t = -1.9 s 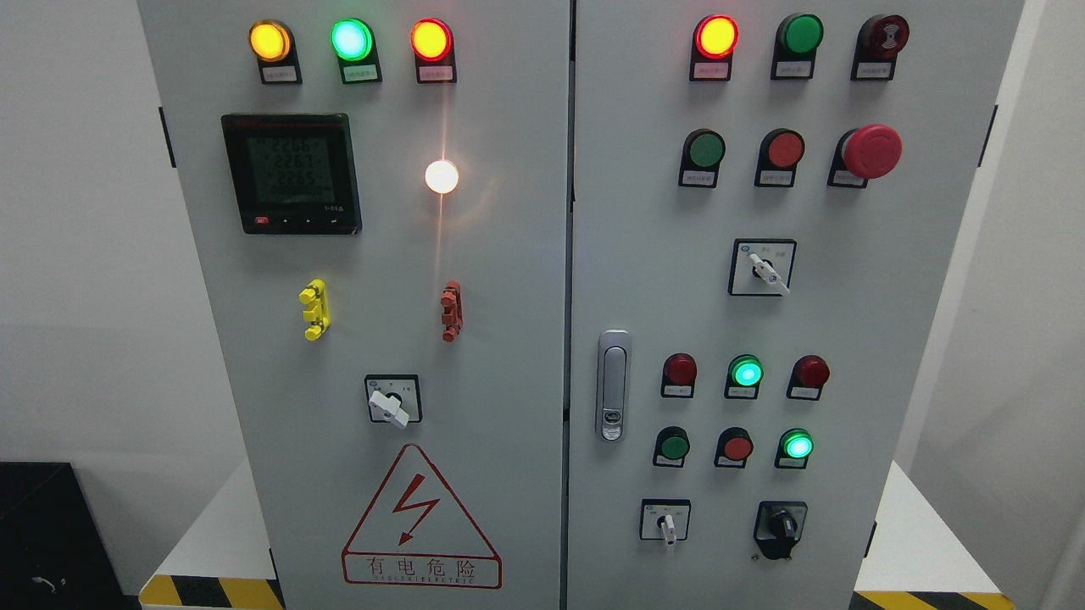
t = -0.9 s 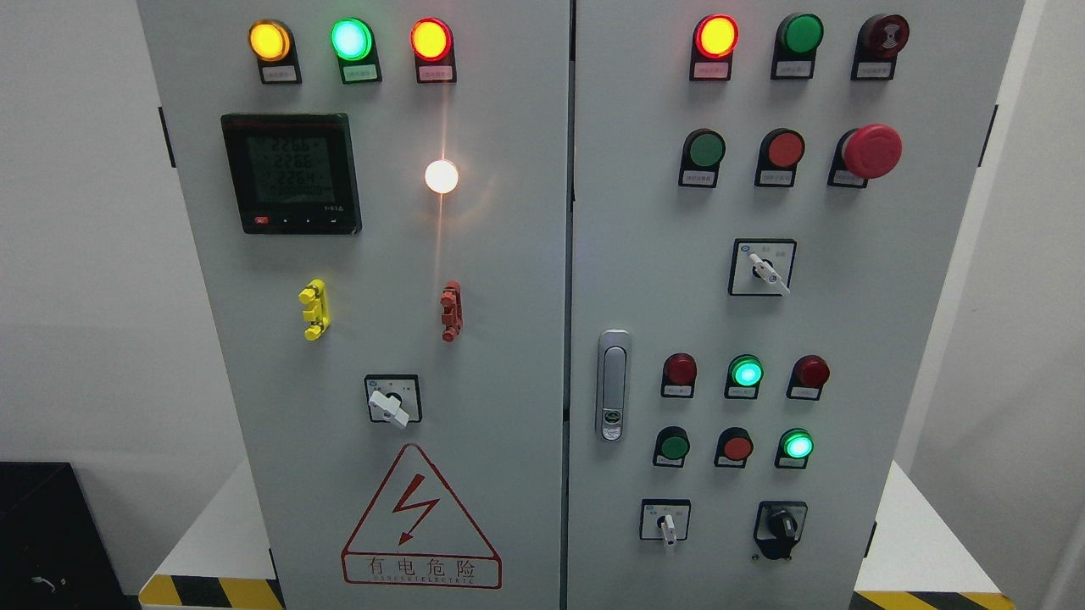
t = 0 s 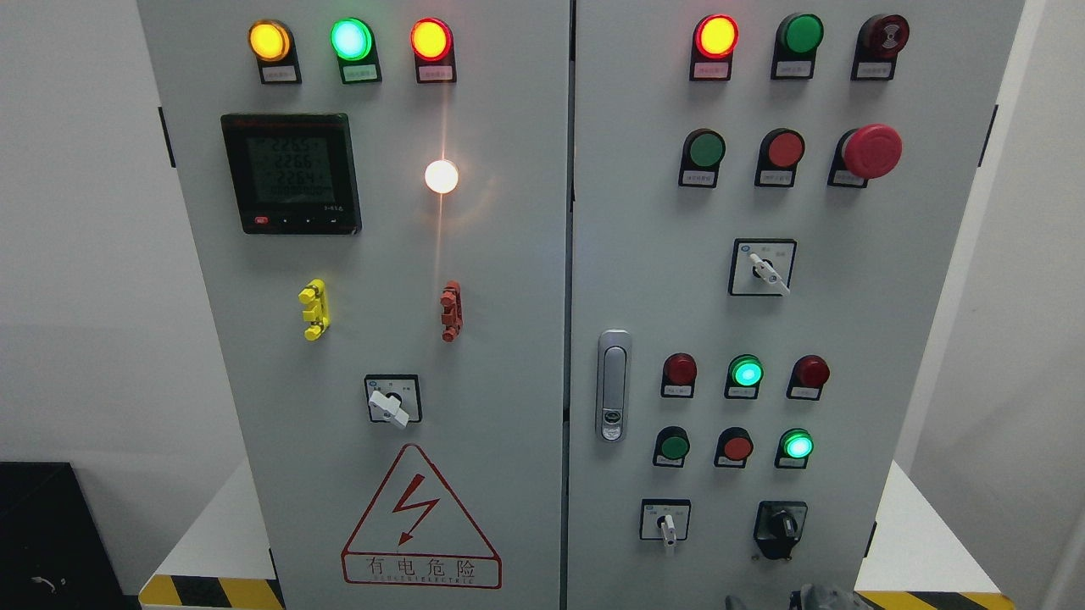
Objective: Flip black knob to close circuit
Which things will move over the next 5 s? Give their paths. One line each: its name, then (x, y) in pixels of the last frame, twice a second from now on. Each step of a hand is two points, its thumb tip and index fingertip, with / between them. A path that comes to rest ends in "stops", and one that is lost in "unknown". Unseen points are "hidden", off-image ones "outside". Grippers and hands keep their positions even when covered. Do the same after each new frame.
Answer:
grey robot hand: (731, 598)/(795, 595) (737, 578)/(802, 576) (743, 559)/(809, 559) (748, 546)/(815, 548) (756, 541)/(822, 544) (764, 541)/(830, 542) (767, 543)/(836, 543) (772, 545)/(843, 544) (784, 551)/(852, 545) (792, 552)/(860, 543) (793, 552)/(861, 541)

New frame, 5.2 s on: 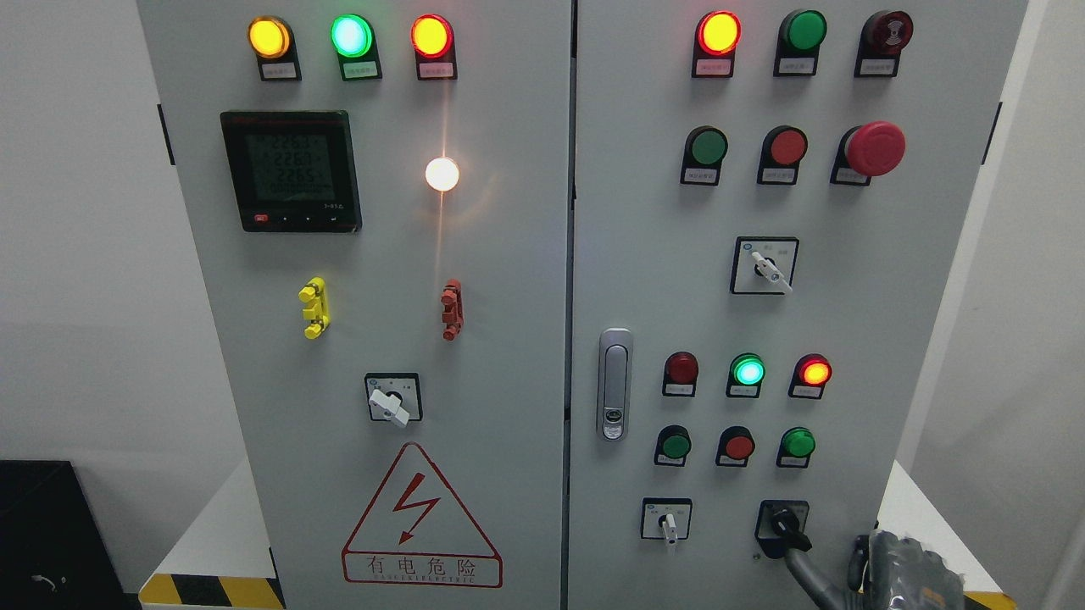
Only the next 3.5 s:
grey robot hand: (793, 552)/(861, 541) (780, 552)/(848, 545) (767, 552)/(834, 549) (768, 565)/(838, 565) (773, 578)/(840, 585) (779, 589)/(839, 598) (790, 602)/(843, 608) outside

